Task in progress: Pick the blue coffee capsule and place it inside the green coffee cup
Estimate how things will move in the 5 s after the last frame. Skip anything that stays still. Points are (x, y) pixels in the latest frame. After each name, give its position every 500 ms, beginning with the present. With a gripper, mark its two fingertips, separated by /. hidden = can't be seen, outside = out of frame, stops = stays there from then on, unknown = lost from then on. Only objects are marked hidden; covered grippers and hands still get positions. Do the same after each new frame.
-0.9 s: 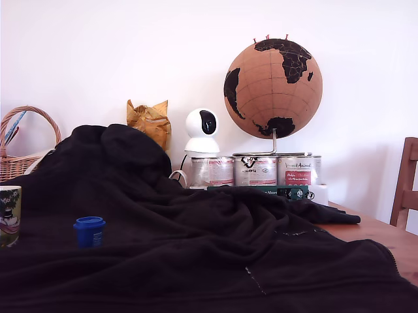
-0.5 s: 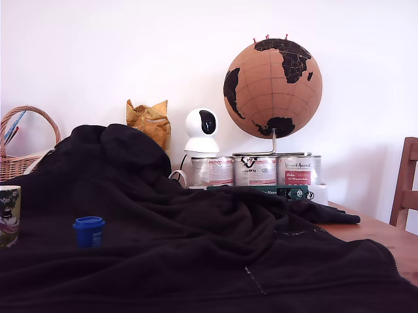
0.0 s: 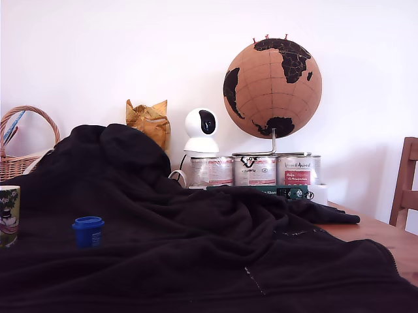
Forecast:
gripper: outside (31, 163)/(44, 157) (26, 213)/(67, 207) (69, 231)/(109, 229) (83, 244)/(109, 246) (92, 203)/(106, 203) (16, 157)/(33, 156) outside/(4, 166) outside/(1, 172) outside outside

